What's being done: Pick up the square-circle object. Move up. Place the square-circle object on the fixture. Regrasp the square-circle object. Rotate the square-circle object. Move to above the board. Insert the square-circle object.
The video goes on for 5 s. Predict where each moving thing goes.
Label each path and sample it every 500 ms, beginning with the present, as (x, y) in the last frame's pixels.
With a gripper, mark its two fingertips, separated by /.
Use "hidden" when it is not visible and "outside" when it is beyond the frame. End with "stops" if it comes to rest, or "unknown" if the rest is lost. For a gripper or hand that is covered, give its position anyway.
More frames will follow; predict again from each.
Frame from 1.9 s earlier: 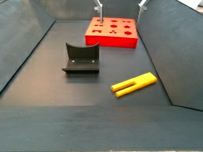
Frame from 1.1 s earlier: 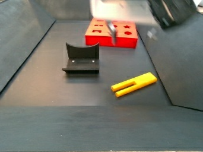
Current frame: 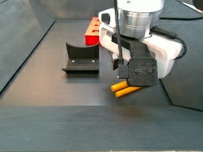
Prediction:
yellow two-pronged square-circle peg: (135, 84) (135, 84) (135, 84) (135, 84) (135, 84) (134, 82) (136, 72) (137, 60) (141, 43) (131, 25) (115, 14)
gripper: (116, 70)/(137, 83) (122, 76)/(143, 91) (119, 79)/(137, 95) (123, 82)/(134, 92) (124, 83)/(132, 90) (123, 81)/(131, 88) (124, 74)/(132, 80) (126, 62)/(135, 69) (129, 45)/(140, 51) (122, 26)/(134, 31) (106, 15)/(117, 18)

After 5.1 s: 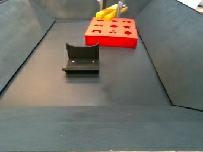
yellow two-pronged square-circle peg: (112, 12) (99, 12) (89, 12) (86, 13) (84, 14) (82, 17) (82, 28) (82, 39) (83, 48) stops
gripper: (104, 14)/(115, 17) (92, 13)/(105, 15) (79, 16)/(92, 18) (74, 15)/(86, 16) (75, 14)/(87, 14) (76, 20)/(88, 20) (77, 43)/(87, 42) (71, 53)/(93, 52) (67, 39)/(91, 39) (67, 27)/(93, 26) (82, 27)/(108, 27)

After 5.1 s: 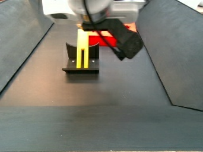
gripper: (84, 27)/(109, 27) (100, 30)/(124, 32) (105, 29)/(124, 33) (107, 30)/(123, 35) (109, 31)/(119, 36) (111, 33)/(115, 35) (111, 33)/(112, 34) (103, 34)/(103, 34) (96, 34)/(94, 34) (90, 34)/(88, 34) (86, 34)/(83, 34)

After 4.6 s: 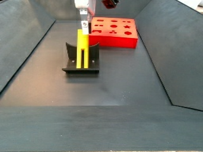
yellow two-pronged square-circle peg: (83, 48) (82, 45) (87, 39) (100, 27) (116, 16) (128, 14) (127, 15) (128, 15) (129, 15) stops
gripper: (89, 34)/(87, 34) (85, 33)/(82, 34) (87, 30)/(85, 29) (100, 14)/(100, 12) (116, 2)/outside outside outside outside outside/(127, 0) outside/(126, 0) outside

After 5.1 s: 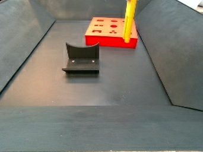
yellow two-pronged square-circle peg: (130, 16) (128, 27) (127, 35) (125, 41) (125, 43) stops
gripper: outside (136, 13)/(123, 13) (132, 32)/(121, 32) (131, 35)/(120, 35) (131, 35)/(120, 35) (138, 30)/(113, 30) (143, 14)/(116, 13) (142, 13)/(118, 15) (139, 12)/(121, 17) (135, 11)/(125, 18) (130, 10)/(130, 19)

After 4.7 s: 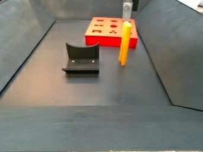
yellow two-pronged square-circle peg: (125, 43) (125, 43) (125, 43) (125, 43) (125, 43) (125, 43) (125, 43) (125, 43) (127, 42) (130, 32) (132, 20)
gripper: (133, 11)/(127, 18) (129, 10)/(132, 19) (124, 10)/(137, 19) (121, 11)/(141, 18) (118, 12)/(144, 17) (116, 13)/(144, 16) (117, 15)/(144, 15) (116, 30)/(141, 30) (121, 38)/(132, 38) (126, 24)/(137, 25) (132, 4)/(144, 4)

